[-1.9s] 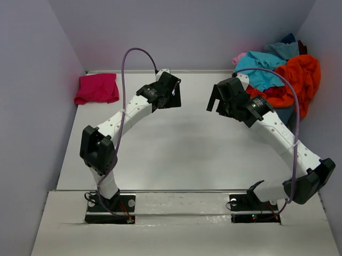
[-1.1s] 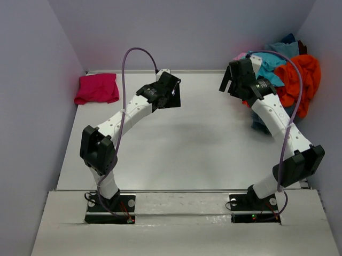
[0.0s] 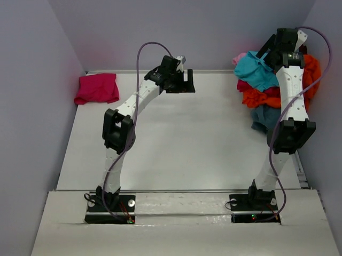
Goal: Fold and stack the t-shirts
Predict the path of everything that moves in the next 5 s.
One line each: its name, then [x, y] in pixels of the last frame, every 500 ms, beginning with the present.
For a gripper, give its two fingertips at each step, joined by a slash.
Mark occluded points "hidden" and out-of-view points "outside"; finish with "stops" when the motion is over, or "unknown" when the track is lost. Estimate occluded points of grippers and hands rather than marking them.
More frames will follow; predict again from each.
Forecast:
turquoise t-shirt: [259, 70] [259, 70] [259, 70] [259, 70] [257, 73] [252, 77] [249, 82] [246, 90] [233, 101] [205, 131] [183, 138]
robot's left gripper: [180, 91]/[194, 91] [181, 91]/[196, 90] [181, 91]/[196, 90] [179, 91]/[194, 90] [174, 97]/[189, 97] [169, 97]/[186, 98] [161, 97]/[178, 96] [156, 95]/[174, 93] [149, 92]/[167, 88] [143, 92]/[162, 87] [139, 96]/[158, 89]
robot's right gripper: [264, 56]/[280, 68] [266, 59]/[277, 67] [270, 64]/[271, 65] [265, 66]/[266, 66] [249, 60]/[249, 60] [235, 64]/[235, 64] [228, 66]/[229, 66] [238, 67]/[238, 67] [214, 75]/[214, 75] [176, 105]/[176, 105] [174, 108]/[174, 108]

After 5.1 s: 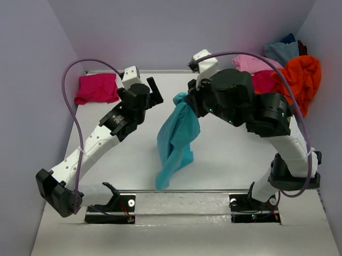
turquoise t-shirt: [177, 138] [205, 111] [190, 125] [190, 133] stops
robot's left gripper: [138, 97]/[157, 91] [139, 98]/[158, 91] [139, 100]/[158, 94] [140, 102]/[159, 96] [141, 102]/[160, 97] [148, 108]/[166, 104] [152, 126]/[168, 125] [155, 136]/[169, 136] [159, 143]/[170, 144] [165, 145]/[169, 145] [169, 144]/[169, 144]
robot's right gripper: [186, 94]/[186, 94] [206, 59]/[206, 59] [202, 74]/[202, 74] [191, 91]/[191, 91] [190, 86]/[199, 86] [192, 101]/[212, 100] [194, 127]/[212, 127] [195, 137]/[211, 138] [192, 139]/[207, 140] [191, 141]/[206, 141] [190, 141]/[205, 142]

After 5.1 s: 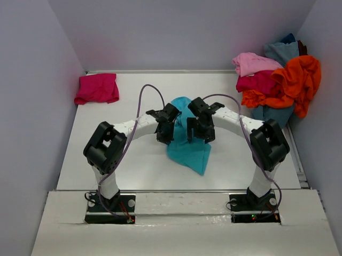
turquoise t-shirt: [189, 134] [177, 127] [163, 113] [165, 110] [165, 114] [165, 117] [165, 117] [165, 117] [166, 117] [170, 116] [180, 115]
robot's left gripper: [169, 143]/[169, 143] [163, 124]/[163, 124] [155, 91]/[155, 91] [157, 100]/[157, 100] [147, 103]/[165, 102] [146, 108]/[163, 107] [146, 109]/[163, 108] [147, 110]/[164, 109] [147, 110]/[164, 109] [143, 126]/[159, 126] [153, 138]/[169, 139]
robot's right gripper: [190, 142]/[205, 142] [186, 134]/[200, 134] [185, 131]/[200, 131] [187, 127]/[202, 127] [184, 120]/[194, 121] [193, 125]/[202, 126] [189, 122]/[198, 123] [188, 124]/[194, 125] [190, 125]/[190, 125] [198, 97]/[198, 97] [209, 92]/[209, 92]

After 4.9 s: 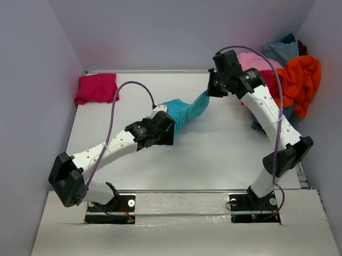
turquoise t-shirt: [175, 115] [203, 117] [212, 115] [212, 115] [211, 116] [202, 118] [189, 118] [184, 121] [191, 126] [197, 130] [197, 132]
robot's left gripper: [153, 137]/[169, 138] [157, 147]/[172, 151] [175, 140]/[190, 145] [188, 132]/[202, 138] [199, 136]/[199, 136] [186, 118]/[186, 118] [159, 98]/[159, 98] [140, 107]/[140, 107] [138, 112]/[146, 111] [145, 114]/[158, 113] [157, 144]/[168, 147]
robot's right gripper: [208, 93]/[208, 93] [223, 85]/[223, 85] [225, 87]/[225, 87] [225, 88]/[225, 88] [225, 88]/[225, 88] [226, 87]/[226, 87] [237, 91]/[237, 91] [248, 95]/[248, 95] [244, 90]/[244, 90] [233, 87]/[233, 87] [221, 90]/[221, 90]

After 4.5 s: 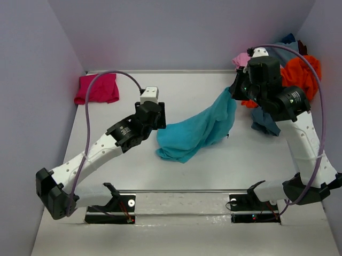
robot's left gripper: [150, 116]/[163, 117] [157, 148]/[168, 151] [166, 160]/[177, 165] [176, 156]/[185, 162] [176, 157]/[185, 164] [181, 159]/[189, 167] [180, 161]/[188, 170] [182, 159]/[190, 167] [182, 156]/[188, 163] [181, 157]/[182, 158] [175, 152]/[175, 152]
robot's right gripper: [232, 87]/[232, 87] [221, 90]/[221, 90] [218, 92]/[218, 92] [218, 92]/[218, 92] [218, 93]/[218, 93] [216, 94]/[216, 94] stops

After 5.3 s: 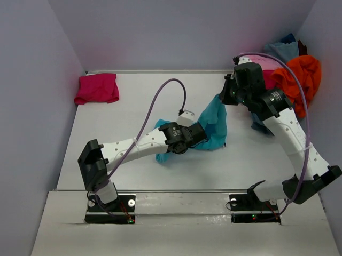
turquoise t-shirt: [196, 132] [198, 131] [196, 130] [185, 129] [182, 124] [188, 119] [192, 117] [183, 115] [175, 115] [176, 120] [176, 115]
robot's left gripper: [170, 141]/[170, 141] [166, 143]/[166, 143] [148, 121]/[148, 121] [126, 101]/[126, 101] [115, 89]/[115, 89] [107, 90]/[107, 90] [102, 89]/[102, 89] [97, 87]/[97, 87] [121, 81]/[121, 81] [134, 87]/[134, 87] [137, 81]/[137, 81]
robot's right gripper: [221, 95]/[221, 95] [231, 96]/[231, 96] [236, 101]/[236, 101] [236, 101]/[236, 101] [247, 83]/[247, 83] [264, 72]/[264, 72] [280, 62]/[280, 62] [248, 51]/[248, 51] [225, 64]/[225, 64] [208, 80]/[208, 80] [205, 69]/[205, 69]

